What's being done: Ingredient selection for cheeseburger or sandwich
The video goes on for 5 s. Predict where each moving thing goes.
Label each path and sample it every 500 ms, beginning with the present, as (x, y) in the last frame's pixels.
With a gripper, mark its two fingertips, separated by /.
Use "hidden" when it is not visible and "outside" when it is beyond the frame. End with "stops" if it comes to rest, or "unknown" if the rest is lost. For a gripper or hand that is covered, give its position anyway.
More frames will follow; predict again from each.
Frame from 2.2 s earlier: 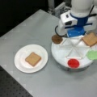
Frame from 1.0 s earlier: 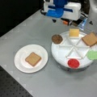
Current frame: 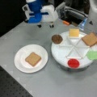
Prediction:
robot gripper: (40, 27)/(52, 27) (44, 31)/(55, 30) (47, 33)/(56, 29) (47, 35)/(54, 29) (46, 37)/(51, 31) (47, 38)/(52, 31) (48, 39)/(53, 31) (50, 40)/(54, 32) (51, 40)/(54, 32) (52, 40)/(55, 32) (53, 39)/(56, 32)

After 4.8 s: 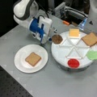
brown burger patty: (57, 39) (57, 39) (58, 39) (58, 38) (57, 37) (55, 34) (49, 31) (43, 29) (39, 31) (35, 34) (32, 40)
robot gripper: (52, 40)/(56, 32) (53, 39)/(56, 33) (54, 37)/(56, 35) (54, 37)/(56, 35) (54, 36)/(55, 34) (51, 32)/(52, 31) (46, 29)/(47, 28) (40, 27)/(42, 25) (36, 28)/(38, 27) (33, 31)/(35, 30) (30, 37)/(32, 36)

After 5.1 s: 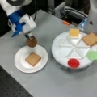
brown burger patty: (32, 42) (29, 47) (28, 52) (27, 55) (27, 55) (27, 55) (28, 56) (29, 56) (30, 56) (30, 56) (30, 56)
robot gripper: (29, 38)/(32, 38) (27, 44)/(29, 44) (25, 48)/(27, 48) (24, 51)/(27, 51) (24, 52)/(27, 52) (25, 52)/(27, 52) (26, 52)/(28, 52) (26, 52)/(29, 53) (27, 52)/(29, 53) (27, 53)/(30, 53) (28, 53)/(30, 53)

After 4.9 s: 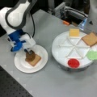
brown burger patty: (30, 56) (30, 56) (33, 59) (34, 59) stops
robot gripper: (28, 53)/(30, 53) (28, 53)/(30, 53) (27, 53)/(31, 53) (25, 53)/(33, 53) (24, 51)/(32, 51) (27, 45)/(35, 45) (35, 39)/(43, 41) (46, 32)/(56, 35) (57, 31)/(69, 36) (65, 36)/(79, 41) (67, 40)/(82, 46)

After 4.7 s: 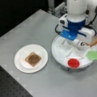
bread slice: (91, 39) (91, 39) (91, 39) (91, 39) (91, 39) (91, 39) (91, 39) (90, 39) (90, 38) (89, 38) hidden
green lettuce leaf: (93, 55) (93, 55) (93, 55) (93, 55) (93, 55) (93, 55) (93, 55) (93, 55) (94, 54) (94, 52) (94, 50)
red tomato slice: (74, 63) (74, 63) (74, 63) (74, 63) (74, 63) (74, 63) (74, 63) (74, 63) (75, 63) (78, 63) (81, 62)
robot gripper: (67, 39)/(82, 45) (67, 40)/(82, 46) (66, 41)/(81, 48) (66, 42)/(81, 48) (67, 42)/(81, 48) (67, 43)/(81, 49) (67, 43)/(81, 49) (67, 43)/(81, 49) (66, 44)/(81, 49) (66, 45)/(81, 48) (65, 47)/(81, 47)

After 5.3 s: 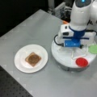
yellow cheese slice: hidden hidden (63, 35) (61, 36) (60, 37) (59, 38) (59, 38) (59, 38) (58, 38) (58, 39) (58, 39)
green lettuce leaf: (95, 49) (95, 47) (94, 45) (94, 44) (93, 42) (93, 41) (92, 41) (92, 41) (92, 40) stops
red tomato slice: (82, 62) (84, 62) (87, 60) (89, 60) (91, 58) (92, 57) (92, 57) (92, 57) (92, 56) stops
robot gripper: (65, 47)/(81, 47) (66, 48)/(81, 46) (66, 49)/(81, 45) (67, 50)/(81, 44) (68, 51)/(80, 43) (69, 51)/(80, 42) (69, 51)/(80, 42) (69, 51)/(80, 42) (70, 51)/(81, 43) (71, 49)/(83, 41) (72, 48)/(84, 40)

